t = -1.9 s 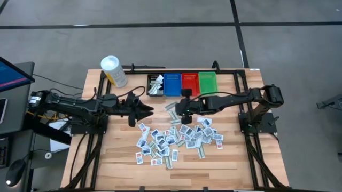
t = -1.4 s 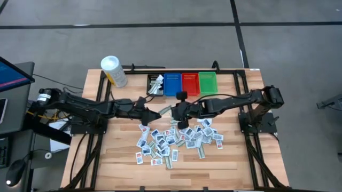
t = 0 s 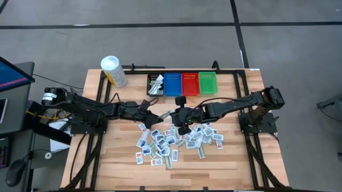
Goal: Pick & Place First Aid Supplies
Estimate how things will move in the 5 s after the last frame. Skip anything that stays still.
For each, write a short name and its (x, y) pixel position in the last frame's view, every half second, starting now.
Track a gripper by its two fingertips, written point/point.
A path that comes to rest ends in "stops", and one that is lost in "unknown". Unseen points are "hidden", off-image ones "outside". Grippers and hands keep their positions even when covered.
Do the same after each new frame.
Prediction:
wrapped adhesive bandage: (165, 115) (165, 114) (165, 114) (162, 103) (156, 85) stops
robot's left gripper: (162, 118)/(163, 120) (162, 119)/(162, 119) (162, 119)/(162, 119) (162, 107)/(162, 107) (153, 88)/(153, 88) (152, 90)/(152, 90) (151, 87)/(154, 88) (151, 86)/(154, 87) (149, 78)/(152, 81) (151, 80)/(153, 85) (157, 102)/(157, 107)
robot's right gripper: (170, 113)/(170, 113) (170, 112)/(170, 110) (170, 106)/(171, 99) (173, 95)/(174, 89) (174, 94)/(176, 89) (174, 95)/(175, 90) (174, 95)/(175, 91) (174, 96)/(175, 91) (175, 98)/(176, 93) (175, 102)/(175, 98) (173, 116)/(174, 111)

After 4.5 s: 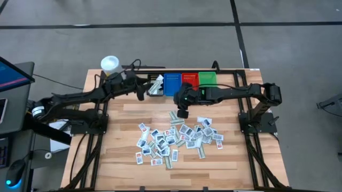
robot's left gripper: (151, 80)/(153, 85) (157, 102)/(157, 107) (157, 117)/(156, 123) (155, 125)/(154, 131) stops
robot's right gripper: (175, 102)/(175, 98) (173, 116)/(174, 111) (174, 131)/(175, 126) (179, 141)/(180, 137) (196, 157)/(199, 153) (198, 154)/(203, 151) (198, 157)/(204, 152) (199, 158)/(204, 154) (200, 157)/(203, 155) (201, 157)/(203, 156) (199, 160)/(200, 160)

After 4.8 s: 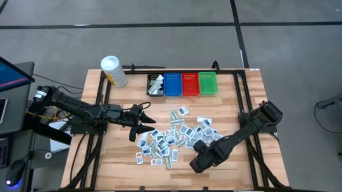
wrapped adhesive bandage: hidden hidden (173, 153) (158, 138) (156, 134) (156, 134) (155, 127) (153, 117) (152, 108) (152, 98) (151, 88)
robot's left gripper: (156, 122)/(155, 129) (156, 122)/(155, 128) (155, 125)/(154, 131) (155, 127)/(153, 132) (155, 128)/(153, 132) (154, 129)/(154, 130) (154, 130)/(154, 130) (153, 128)/(153, 128) (151, 110)/(151, 110) (144, 88)/(144, 88) (146, 84)/(146, 84)
robot's right gripper: (200, 159)/(201, 158) (192, 162)/(192, 162) (173, 151)/(173, 150) (160, 139)/(160, 139) (159, 136)/(160, 136) (159, 135)/(159, 134) (159, 133)/(159, 131) (158, 126)/(160, 121) (164, 120)/(167, 116) (171, 117)/(172, 115) (172, 113)/(172, 113)

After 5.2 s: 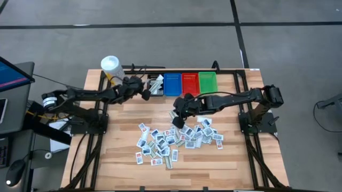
wrapped adhesive bandage: (151, 84) (151, 86) (153, 89) (153, 90) (153, 92) (153, 93) (153, 93) (152, 90) stops
robot's left gripper: (144, 83)/(145, 83) (147, 82)/(148, 83) (152, 86)/(153, 87) (154, 92)/(156, 94) (151, 93)/(154, 97) (157, 105)/(159, 111) (155, 106)/(156, 111) (153, 96)/(155, 100) (149, 89)/(152, 93) (150, 90)/(153, 94) (154, 103)/(156, 107)
robot's right gripper: (174, 111)/(174, 111) (175, 110)/(175, 110) (175, 110)/(175, 110) (175, 110)/(175, 110) (175, 110)/(175, 110) (175, 110)/(175, 110) (174, 110)/(175, 110) (175, 110)/(175, 110) (175, 110)/(175, 110) (175, 113)/(175, 113) (176, 121)/(176, 121)

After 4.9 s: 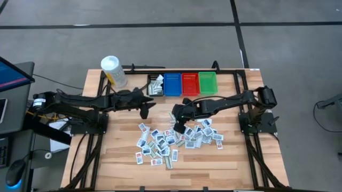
wrapped adhesive bandage: (177, 121) (177, 121) (177, 121) (177, 121) (177, 121) (177, 121) (175, 122) (169, 122) (162, 118) (161, 118) (160, 115)
robot's left gripper: (154, 100)/(156, 104) (155, 107)/(157, 112) (155, 107)/(157, 112) (155, 107)/(157, 112) (155, 107)/(157, 112) (155, 107)/(157, 111) (155, 107)/(157, 111) (155, 111)/(157, 114) (154, 115)/(156, 117) stops
robot's right gripper: (175, 118)/(175, 117) (177, 124)/(177, 121) (178, 123)/(178, 119) (181, 123)/(182, 119) (182, 123)/(183, 120) (182, 122)/(182, 121) (181, 124)/(181, 124) (173, 123)/(173, 123) (167, 120)/(167, 120) (166, 119)/(166, 119) (164, 116)/(164, 116)

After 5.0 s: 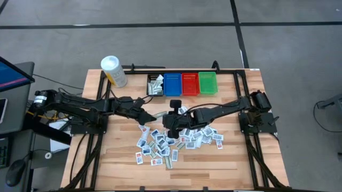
wrapped adhesive bandage: (160, 115) (160, 115) (160, 115) (160, 114) (160, 114) (159, 114) (159, 110) (156, 95) (155, 86) (156, 83) (157, 83)
robot's left gripper: (154, 118)/(156, 119) (155, 118)/(155, 119) (155, 118)/(155, 118) (155, 118)/(155, 118) (155, 118)/(155, 118) (155, 118)/(155, 118) (155, 116)/(155, 116) (153, 100)/(153, 100) (151, 92)/(152, 92) (153, 87)/(153, 88) (153, 86)/(154, 86)
robot's right gripper: (164, 116)/(164, 116) (163, 116)/(163, 116) (163, 116)/(163, 116) (163, 119)/(163, 113) (163, 118)/(164, 112) (172, 114)/(174, 107) (174, 114)/(176, 108) stops

